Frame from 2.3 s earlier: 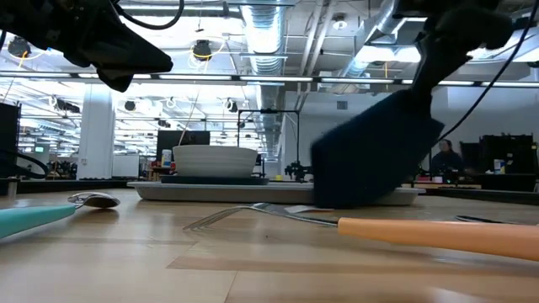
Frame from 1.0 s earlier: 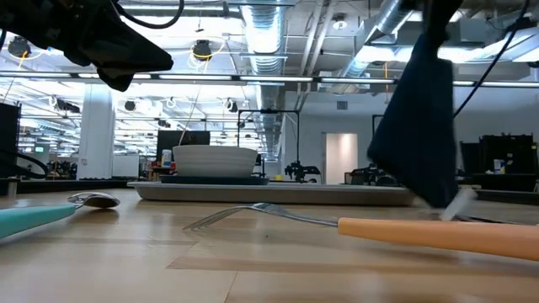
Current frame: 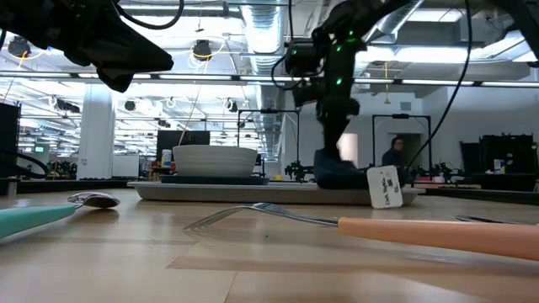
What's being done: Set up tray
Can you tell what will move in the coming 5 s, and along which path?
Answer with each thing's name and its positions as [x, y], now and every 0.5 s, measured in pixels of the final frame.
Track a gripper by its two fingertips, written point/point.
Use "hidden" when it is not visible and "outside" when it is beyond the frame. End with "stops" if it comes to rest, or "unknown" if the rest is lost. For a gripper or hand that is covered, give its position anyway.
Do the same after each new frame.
dark blue cloth napkin: [352, 177] [342, 179] [332, 182] [324, 183] stops
robot's left gripper: [172, 62]/[170, 60] [172, 64]/[171, 62] [172, 64]/[171, 62] [172, 64]/[171, 62] [171, 68]/[170, 66] [178, 46]/[178, 44] [125, 4]/[121, 0] outside outside [118, 21]/[114, 18] [75, 17]/[70, 13]
robot's right gripper: [327, 154]/[327, 154] [306, 156]/[306, 156] [307, 155]/[307, 154] [310, 155]/[309, 152] [347, 119]/[348, 125] [327, 67]/[323, 83] [323, 35]/[327, 58] [315, 97]/[323, 120] [303, 118]/[311, 135] [275, 52]/[290, 92] [282, 160]/[306, 178]

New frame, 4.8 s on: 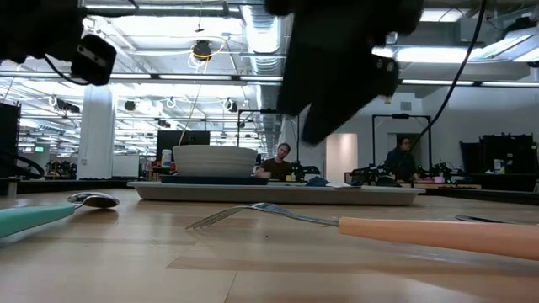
orange-handled fork: [387, 230] [387, 230] [389, 229] [396, 228] [397, 189] [372, 111] [327, 74] [309, 93] [305, 139] [307, 177] [312, 181]
robot's left gripper: [84, 10]/[79, 7] [74, 25]/[68, 22] [75, 31]/[69, 28] [78, 33]/[73, 30] [77, 38]/[72, 35] [77, 40]/[72, 37] [77, 40]/[72, 37] [75, 47]/[70, 44] [81, 50]/[76, 47] [81, 50]/[76, 47] [80, 54]/[75, 51]
robot's right gripper: [286, 111]/[306, 139] [288, 170]/[310, 183] [299, 268]/[318, 258] [311, 255]/[316, 253] [296, 211]/[298, 211] [290, 110]/[290, 110] [285, 76]/[285, 76] [290, 96]/[290, 96] [294, 136]/[294, 136] [293, 175]/[293, 175] [300, 182]/[300, 182]

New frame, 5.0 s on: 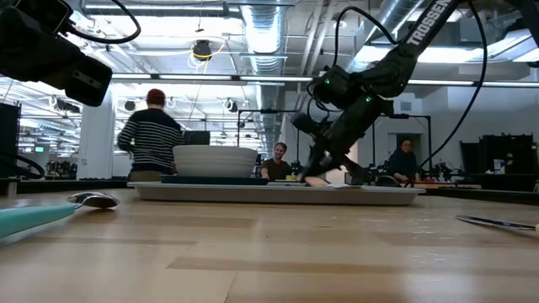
robot's right gripper: [300, 182]/[300, 182] [310, 190]/[310, 190] [310, 191]/[312, 192] [305, 186]/[307, 187] [314, 192]/[319, 195] [308, 185]/[313, 189] [288, 157]/[293, 160] [320, 166]/[323, 167] [309, 166]/[313, 168] [301, 163]/[314, 169] [298, 161]/[312, 166]

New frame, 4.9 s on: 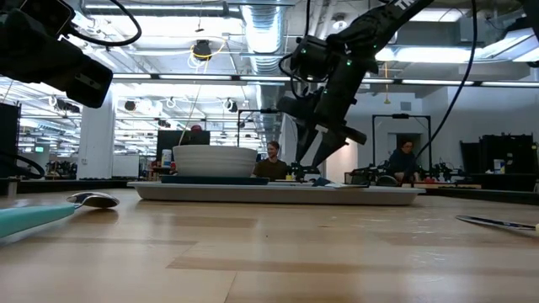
robot's right gripper: [297, 162]/[312, 167] [295, 160]/[309, 164] [292, 164]/[306, 168] [294, 176]/[308, 179] [291, 190]/[305, 192] [294, 191]/[308, 193] [300, 193]/[303, 193] [299, 191]/[299, 191] [296, 190]/[296, 190] [295, 187]/[295, 187] [298, 174]/[298, 174]

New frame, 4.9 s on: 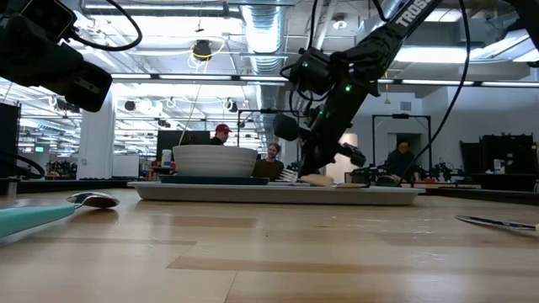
robot's left gripper: [86, 64]/[82, 62] [87, 65]/[82, 63] [87, 65]/[82, 62] [87, 65]/[82, 62] [87, 65]/[82, 62] [87, 65]/[82, 62] [87, 65]/[82, 62] [84, 71]/[80, 69] [53, 57]/[47, 54] [13, 83]/[4, 79] [23, 112]/outside
robot's right gripper: [298, 177]/[298, 177] [318, 180]/[318, 180] [312, 178]/[312, 178] [315, 181]/[315, 181] [311, 180]/[311, 180] [311, 180]/[311, 180] [308, 179]/[316, 182] [314, 161]/[323, 165] [325, 107]/[335, 114] [308, 112]/[320, 122] [294, 94]/[305, 105]

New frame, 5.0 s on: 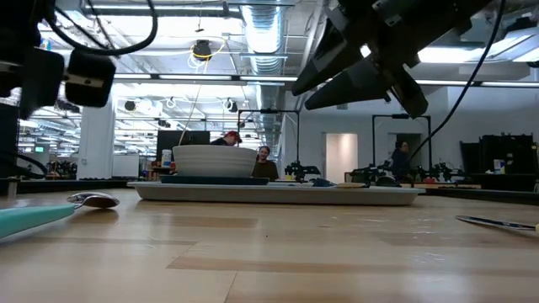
teal-handled spoon: [46, 214] [46, 214] [46, 214] [46, 214] [44, 212] [98, 187] [190, 147] [237, 75] [238, 69] [240, 82] [239, 86]
robot's left gripper: [23, 112]/outside [65, 163]/[28, 168] [78, 172]/[30, 183] [106, 178]/[68, 188] [102, 217]/[62, 231] [89, 210]/[82, 213] [175, 145]/[174, 146] [205, 89]/[204, 90] [206, 81]/[206, 82] [212, 94]/[212, 95] [211, 97]/[211, 98]
robot's right gripper: [294, 94]/[305, 105] [299, 89]/[309, 101] [300, 87]/[310, 99] [300, 87]/[310, 99] [300, 87]/[310, 99] [300, 87]/[310, 99] [286, 78]/[297, 92] [252, 36]/[260, 49] [263, 47]/[269, 50] [265, 71]/[269, 71] [266, 74]/[270, 73]

